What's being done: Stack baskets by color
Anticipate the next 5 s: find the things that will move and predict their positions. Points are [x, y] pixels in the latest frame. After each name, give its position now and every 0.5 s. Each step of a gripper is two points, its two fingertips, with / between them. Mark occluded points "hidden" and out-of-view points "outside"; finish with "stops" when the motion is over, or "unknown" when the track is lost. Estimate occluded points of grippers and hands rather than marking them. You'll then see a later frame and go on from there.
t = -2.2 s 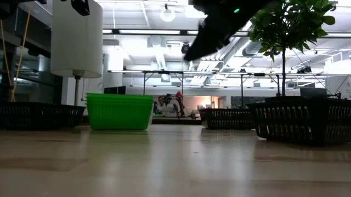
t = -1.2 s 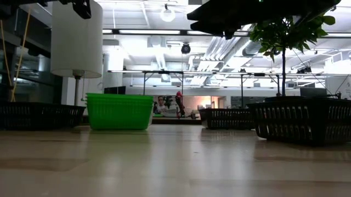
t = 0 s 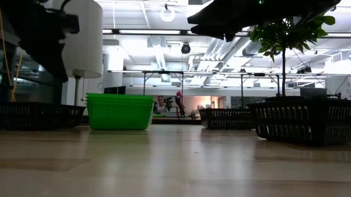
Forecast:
black slotted basket: [41, 116] [41, 116] [41, 116] [41, 116] [40, 109] [40, 102] [83, 74] [126, 47] [186, 73] [219, 84] [228, 96]
robot's left gripper: [64, 80]/[67, 82] [59, 92]/[64, 97] [60, 103]/[66, 109] [56, 109]/[63, 116] [55, 112]/[59, 117] [38, 98]/[39, 98] [71, 52]/[71, 52] [121, 42]/[121, 42] [180, 70]/[180, 70] [224, 80]/[224, 80] [222, 93]/[222, 93]
robot's right gripper: [187, 21]/[191, 30] [188, 22]/[191, 31] [188, 23]/[191, 32] [188, 24]/[191, 33] [188, 24]/[191, 33] [188, 24]/[191, 33] [187, 11]/[190, 21] outside outside stops

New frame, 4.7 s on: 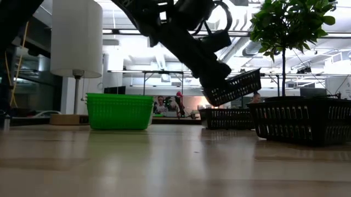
black slotted basket: [233, 88] [225, 101] [224, 105] [224, 117] stops
black slotted basket: [306, 121] [306, 121] [306, 121] [306, 121] [306, 121] [306, 121] [306, 121] [306, 121] [306, 121] [301, 121] [228, 65]
robot's left gripper: [227, 86]/[227, 86] [217, 98]/[217, 98] [215, 97]/[216, 99] [195, 53]/[198, 59] outside outside outside outside outside stops
robot's right gripper: outside outside outside outside outside outside [224, 32]/[223, 35] [296, 86]/[280, 87] [288, 122]/[271, 112] [279, 125]/[276, 123] [220, 58]/[220, 58]

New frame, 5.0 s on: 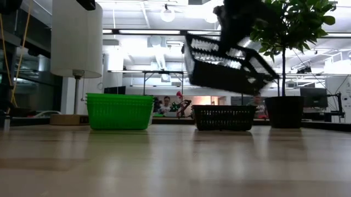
black slotted basket: [228, 65] [220, 76] [223, 94] [220, 96] [222, 102] [222, 105] [222, 108] [223, 113] stops
robot's right gripper: [220, 58]/[220, 58] [214, 71]/[214, 71] [217, 87]/[217, 87] [217, 89]/[216, 88] [225, 82]/[222, 80] [207, 78]/[207, 78] [209, 83]/[209, 83] [203, 94]/[203, 94] [202, 42]/[202, 42] [210, 8]/[210, 8] [210, 9]/[210, 9]

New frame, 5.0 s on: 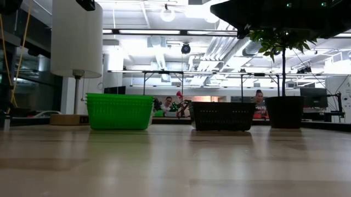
white plastic basket: [129, 112] [129, 112] [129, 112] [129, 112] [129, 112] [129, 112] [129, 112] [129, 112] [129, 112] [134, 112] [141, 112]
white plastic basket: hidden hidden hidden hidden hidden hidden [34, 14] [112, 23] [147, 52] [145, 69] [148, 75]
robot's left gripper: outside outside outside outside outside outside outside [140, 2]/[140, 2] [131, 51]/[131, 51] [123, 66]/[123, 66] [126, 76]/[126, 76]
robot's right gripper: [210, 9]/[210, 9] [209, 11]/[209, 11] [209, 16]/[209, 16] [209, 23]/[209, 23] [209, 27]/[209, 27] stops

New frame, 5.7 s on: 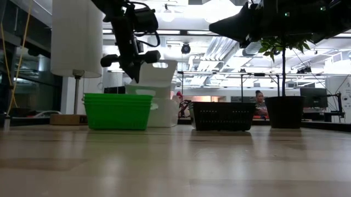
white plastic basket: [152, 83] [152, 88] [153, 99] [154, 105] stops
robot's left gripper: [136, 82]/[136, 82] [136, 83]/[136, 83] [139, 82]/[144, 81] [159, 55]/[165, 51] outside [124, 1]/outside [121, 1]/outside stops
robot's right gripper: [209, 27]/[209, 27] [209, 27]/[209, 27] [209, 27]/[209, 27] [209, 27]/[209, 27] [209, 27]/[209, 27] [209, 26]/[209, 26] [209, 13]/[209, 13] outside outside outside outside

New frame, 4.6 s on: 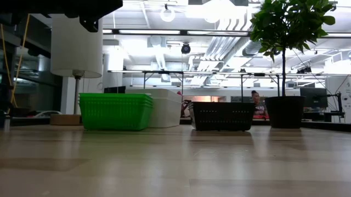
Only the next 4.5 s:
white plastic basket: hidden hidden hidden hidden hidden [162, 34] [161, 49] [161, 65] [160, 72] [160, 79]
robot's left gripper: [121, 1]/outside [121, 2]/outside [121, 2]/outside [121, 2]/outside [121, 0]/outside outside outside stops
robot's right gripper: outside outside outside outside [195, 31]/[195, 31] [180, 38]/[180, 38] [172, 62]/[172, 62] [179, 71]/[179, 71] [180, 87]/[180, 87] [178, 82]/[178, 82]

